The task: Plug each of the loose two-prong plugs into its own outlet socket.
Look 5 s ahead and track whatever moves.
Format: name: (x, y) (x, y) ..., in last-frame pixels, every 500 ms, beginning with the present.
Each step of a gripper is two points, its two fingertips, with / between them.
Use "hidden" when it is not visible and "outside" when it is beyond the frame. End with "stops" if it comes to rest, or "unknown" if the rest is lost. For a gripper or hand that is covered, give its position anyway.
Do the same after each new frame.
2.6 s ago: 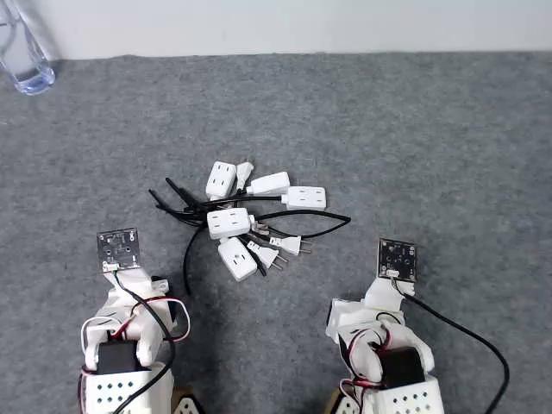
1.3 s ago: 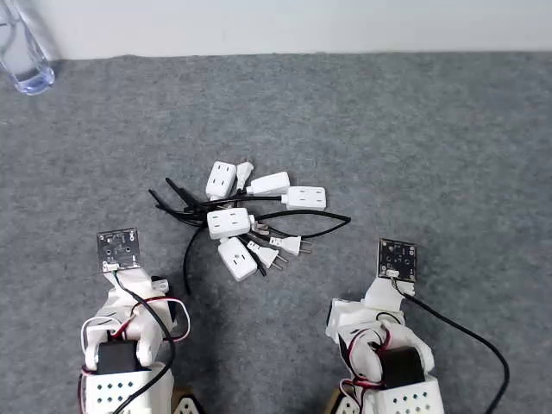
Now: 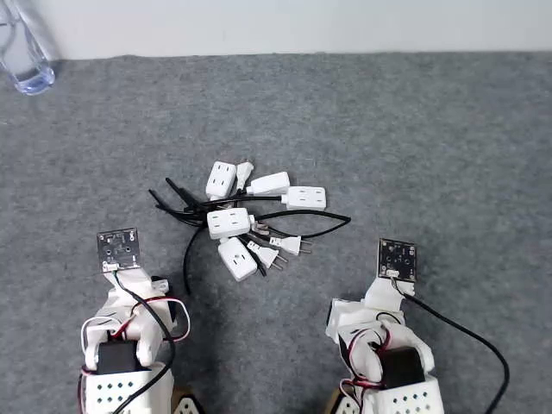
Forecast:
white outlet socket with black cord: (229, 223) (229, 223) (229, 223) (229, 223) (229, 223) (229, 223) (229, 223) (229, 223) (229, 223) (229, 223) (223, 209)
left gripper: (131, 286)/(150, 285) (131, 286)/(150, 285) (134, 285)/(153, 284) (130, 261)/(151, 258) (134, 229)/(157, 229) (116, 199)/(146, 197) (76, 166)/(118, 158) (112, 164)/(162, 163) (159, 180)/(194, 198) (205, 198)/(218, 236) (210, 191)/(219, 230)
right gripper: (347, 301)/(366, 304) (347, 301)/(366, 304) (347, 301)/(366, 304) (344, 299)/(364, 302) (352, 276)/(375, 285) (391, 244)/(425, 265) (443, 215)/(493, 251) (402, 226)/(475, 230) (391, 216)/(459, 213) (394, 198)/(450, 197) (391, 199)/(442, 199)

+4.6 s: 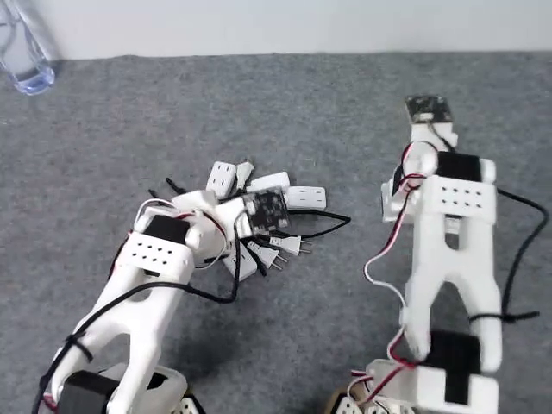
white outlet socket with black cord: (229, 223) (221, 206) (212, 189) (204, 173) (65, 227) (26, 261) (11, 289) stops
left gripper: (214, 202)/(223, 244) (209, 188)/(218, 227) (204, 175)/(212, 209) (198, 161)/(206, 191) (57, 215)/(76, 239) (19, 247)/(48, 268) (8, 273)/(47, 293) (100, 228)/(145, 240) (172, 221)/(223, 222) (200, 247)/(244, 245) (205, 261)/(248, 255)
right gripper: (395, 194)/(448, 194) (390, 200)/(440, 200) (385, 206)/(431, 206) (380, 212)/(423, 212) (380, 212)/(423, 212) (378, 213)/(420, 213) (375, 214)/(417, 214) (378, 214)/(420, 214) (386, 213)/(428, 213) stops

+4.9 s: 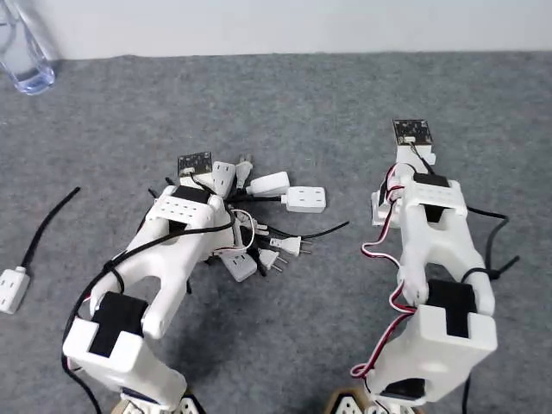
white outlet socket with black cord: (237, 258) (221, 273) (173, 245) (113, 235) (35, 255) (37, 274) (41, 278) stops
left gripper: (205, 260)/(252, 254) (205, 263)/(235, 263) (156, 240)/(187, 238) (96, 235)/(128, 229) (23, 256)/(50, 247) (13, 266)/(46, 254) (59, 215)/(94, 213) (155, 171)/(193, 179) (193, 178)/(228, 180) (198, 179)/(232, 183) (198, 179)/(227, 185)

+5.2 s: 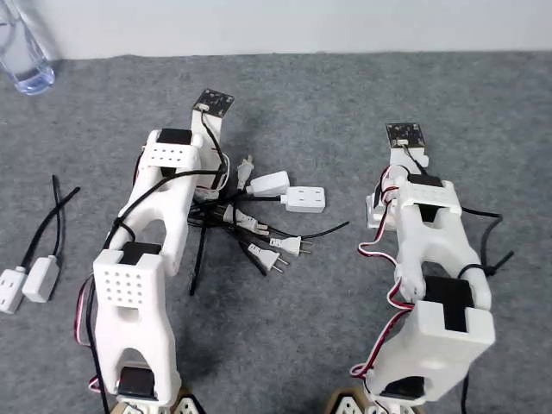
white outlet socket with black cord: (211, 183) (181, 166) (39, 166) (45, 202) (51, 237) (82, 238) stops
white outlet socket with black cord: (304, 199) (306, 198) (304, 199) (304, 199) (304, 199) (304, 199) (304, 199) (302, 192) (300, 184) (293, 154) (257, 154)
left gripper: (198, 179)/(225, 185) (167, 160)/(198, 166) (25, 166)/(59, 162) (30, 208)/(61, 213) (34, 250)/(64, 263) (36, 237)/(80, 236) (72, 236)/(117, 225) (67, 240)/(109, 224) (62, 244)/(100, 223) (59, 246)/(95, 223) (34, 263)/(69, 240)
right gripper: (381, 214)/(423, 214) (381, 214)/(423, 214) (381, 214)/(423, 214) (381, 214)/(423, 214) (381, 214)/(423, 214) (379, 215)/(421, 212) (340, 206)/(367, 174) (327, 202)/(343, 171) (313, 197)/(319, 168) (301, 171)/(302, 140) (269, 172)/(273, 138)

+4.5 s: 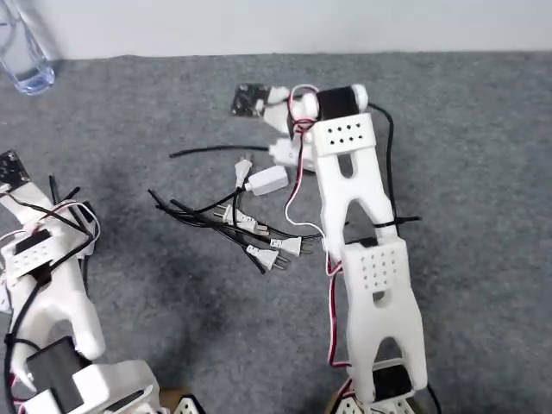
white outlet socket with black cord: (11, 289) (11, 289) (11, 289) (11, 289) (11, 289) (11, 289) (11, 289) (11, 289) (26, 261) (36, 242) (36, 242)
white outlet socket with black cord: (41, 278) (41, 278) (41, 278) (41, 278) (41, 278) (41, 278) (41, 278) (41, 278) (56, 274) (66, 272) (66, 272)
white outlet socket with black cord: (293, 154) (257, 154) (208, 190) (162, 219) (126, 219) (97, 216) (100, 199) (101, 192) stops
left gripper: (59, 246)/(95, 223) (34, 263)/(69, 240) (23, 275)/(57, 253) (14, 285)/(47, 263) outside outside outside (0, 345)/(26, 321) (17, 298)/(49, 276) (57, 250)/(99, 234) (31, 273)/(69, 253)
right gripper: (301, 171)/(302, 140) (269, 172)/(273, 138) (220, 208)/(222, 172) (173, 237)/(174, 200) (135, 235)/(136, 201) (104, 228)/(103, 188) (97, 202)/(90, 124) (130, 175)/(141, 82) (257, 91)/(319, 31) (386, 98)/(459, 72) (334, 175)/(379, 147)

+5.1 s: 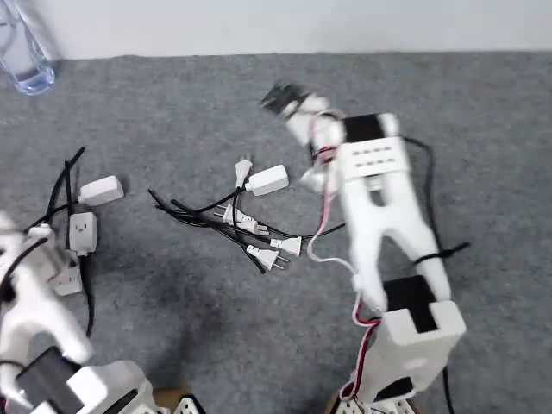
white outlet socket with black cord: (66, 272) (61, 273) (56, 274) (52, 274) (52, 274) (52, 274) (52, 274) (52, 274) (52, 274) (55, 271) (61, 265)
white outlet socket with black cord: (267, 180) (267, 180) (267, 180) (270, 183) (284, 194) (296, 204) stops
white two-prong plug with black cord: (242, 172) (242, 170) (241, 169) (246, 167) (273, 164) (311, 155) (402, 138) (463, 159) (479, 175) stops
white two-prong plug with black cord: (289, 245) hidden hidden hidden hidden (378, 223) (460, 208) (511, 240) (520, 267) stops
white two-prong plug with black cord: (266, 257) hidden hidden hidden hidden (367, 232) (452, 215) (513, 241) (533, 263) (537, 267) (537, 267)
white two-prong plug with black cord: (250, 225) hidden hidden hidden hidden (341, 204) (429, 180) (491, 205) (506, 225) stops
left gripper: (22, 280)/(59, 259) (20, 284)/(56, 263) (18, 288)/(52, 268) (17, 292)/(50, 272) (17, 292)/(50, 272) (17, 292)/(50, 272) (17, 292)/(50, 272) (17, 292)/(50, 272) (17, 292)/(50, 272) (23, 289)/(58, 268) (65, 240)/(110, 225)
right gripper: (317, 190)/(355, 160) (290, 209)/(319, 178) (264, 229)/(283, 197) (251, 243)/(261, 212) (290, 238)/(299, 210) (336, 224)/(345, 198) (422, 198)/(434, 175) (480, 221)/(493, 202) (492, 240)/(517, 217) (483, 231)/(520, 207) (441, 224)/(481, 207)

